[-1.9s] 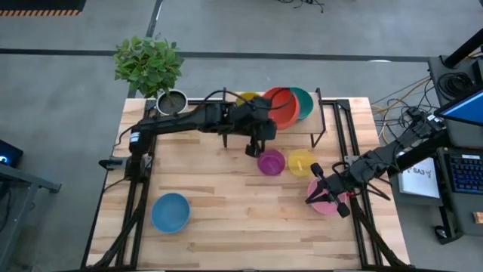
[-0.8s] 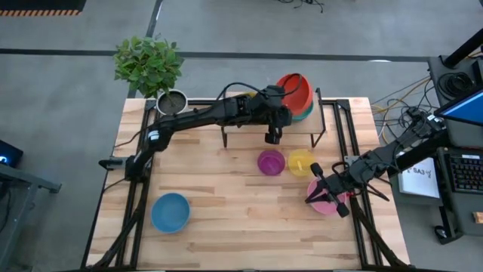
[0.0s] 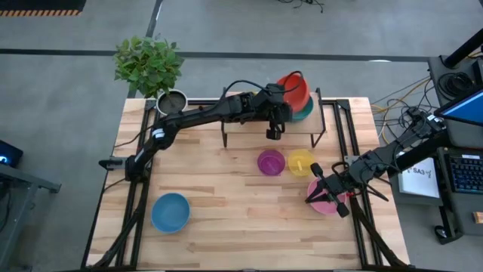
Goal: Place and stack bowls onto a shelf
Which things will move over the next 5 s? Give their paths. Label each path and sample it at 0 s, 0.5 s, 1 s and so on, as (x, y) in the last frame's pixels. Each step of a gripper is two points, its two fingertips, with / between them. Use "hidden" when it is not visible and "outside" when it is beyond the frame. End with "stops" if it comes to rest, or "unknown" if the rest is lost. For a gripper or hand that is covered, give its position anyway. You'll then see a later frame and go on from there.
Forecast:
red bowl: (291, 94) (293, 101) stops
robot's left gripper: (289, 111)/(289, 112) (290, 106)/(290, 113) (277, 104)/(277, 113) (265, 130)/(265, 138) (246, 142)/(246, 150) (222, 133)/(223, 142) (218, 135)/(219, 144) (220, 136)/(221, 145) (220, 138)/(221, 146) (209, 157)/(212, 162) (212, 168)/(214, 174)
robot's right gripper: (306, 203)/(306, 203) (306, 203)/(306, 203) (298, 184)/(298, 184) (288, 171)/(288, 171) (284, 146)/(284, 146) (274, 112)/(274, 112) (272, 99)/(272, 99) (273, 105)/(273, 105) (273, 109)/(273, 109) (278, 153)/(278, 153) (274, 175)/(274, 175)

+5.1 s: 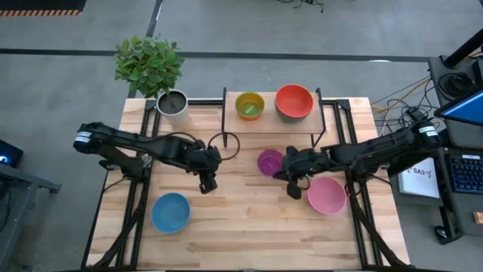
translucent purple bowl: (271, 162) (271, 162) (271, 162) (272, 163) (254, 158) (244, 128) (250, 98) (249, 101) stops
robot's left gripper: (213, 168)/(215, 174) (212, 148)/(214, 154) (210, 143)/(213, 150) (210, 135)/(214, 141) (221, 142)/(222, 149) (209, 135)/(211, 142) (207, 132)/(210, 139) (207, 132)/(210, 139) (207, 132)/(210, 139) (207, 131)/(210, 138) (208, 135)/(211, 142)
robot's right gripper: (273, 177)/(273, 177) (269, 177)/(269, 177) (268, 178)/(269, 170) (268, 175)/(268, 175) (253, 176)/(253, 176) (243, 139)/(243, 139) (249, 110)/(249, 110) (248, 111)/(248, 110) (248, 112)/(248, 109) (247, 123)/(247, 123) (266, 162)/(266, 162)

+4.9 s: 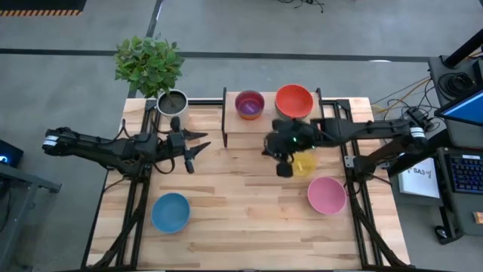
blue bowl: (171, 212) (171, 213) (171, 213) (180, 210) (196, 205) (213, 200) (230, 178) (241, 168) (244, 169) (244, 172) (247, 178)
robot's left gripper: (208, 134)/(210, 141) (208, 159)/(209, 164) (183, 187)/(184, 194) (178, 191)/(178, 200) (179, 196)/(179, 197) (210, 186)/(210, 187) (223, 164)/(223, 164) (231, 154)/(231, 154) (233, 153)/(233, 153) (234, 156)/(234, 156) (235, 154)/(240, 160)
robot's right gripper: (261, 154)/(261, 154) (274, 181)/(274, 181) (274, 183)/(274, 183) (274, 183)/(274, 183) (274, 183)/(274, 183) (270, 183)/(270, 183) (263, 170)/(264, 164) (252, 161)/(255, 156) (254, 160)/(257, 155) (254, 157)/(255, 157) (256, 161)/(256, 161)

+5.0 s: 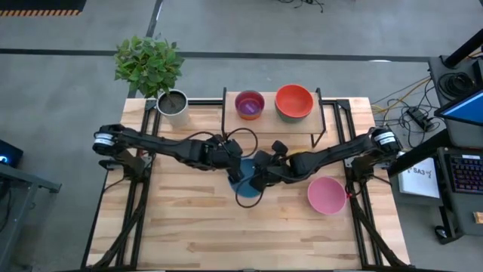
blue bowl: (247, 178) (260, 175) (279, 123) (294, 94) (293, 97) stops
robot's left gripper: (235, 154)/(240, 160) (234, 147)/(237, 158) (234, 143)/(237, 154) (234, 144)/(236, 155) (234, 144)/(236, 155) (234, 144)/(236, 155) (241, 143)/(243, 155) (242, 146)/(244, 157) (238, 144)/(240, 156) stops
robot's right gripper: (256, 161)/(256, 161) (263, 158)/(263, 158) (288, 103)/(288, 103) (303, 83)/(303, 83) (301, 85)/(301, 85) (303, 82)/(306, 80) (307, 76)/(308, 75) (305, 87)/(305, 87) (302, 86)/(302, 86) (299, 85)/(299, 85) (294, 78)/(294, 78)

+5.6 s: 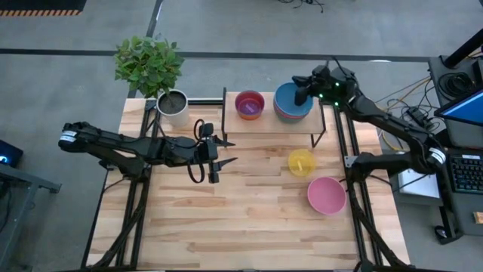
translucent yellow bowl: (301, 162) (301, 162) (301, 162) (301, 162) (301, 162) (301, 162) (297, 160) (262, 161) (247, 135) (246, 101) (248, 102)
robot's left gripper: (235, 145)/(237, 156) (234, 143)/(236, 155) (225, 138)/(228, 149) (220, 135)/(224, 146) (220, 136)/(224, 146) (220, 136)/(224, 146) (220, 136)/(224, 146) (217, 128)/(222, 138) (214, 128)/(219, 138) (211, 127)/(216, 137) (207, 126)/(212, 136)
robot's right gripper: (292, 76)/(292, 76) (282, 112)/(282, 112) (287, 160)/(287, 160) (292, 173)/(292, 172) (288, 173)/(293, 168) (288, 171)/(291, 167) (287, 172)/(287, 172) (262, 179)/(262, 179) (246, 144)/(246, 144) (250, 114)/(250, 114) (251, 112)/(251, 112)

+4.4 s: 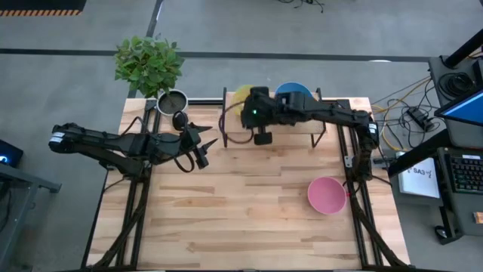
pink bowl: (327, 195) (327, 195) (327, 195) (327, 195) (327, 195) (327, 195) (327, 195) (329, 196) (326, 193) (303, 188) (269, 154)
robot's right gripper: (250, 117)/(250, 117) (251, 112)/(251, 112) (252, 111)/(252, 109) (250, 113)/(250, 109) (251, 148)/(251, 146) (268, 190)/(269, 187) (299, 199)/(302, 197) (307, 198)/(311, 195) (307, 199)/(310, 197) (295, 202)/(295, 202) (266, 183)/(266, 183)

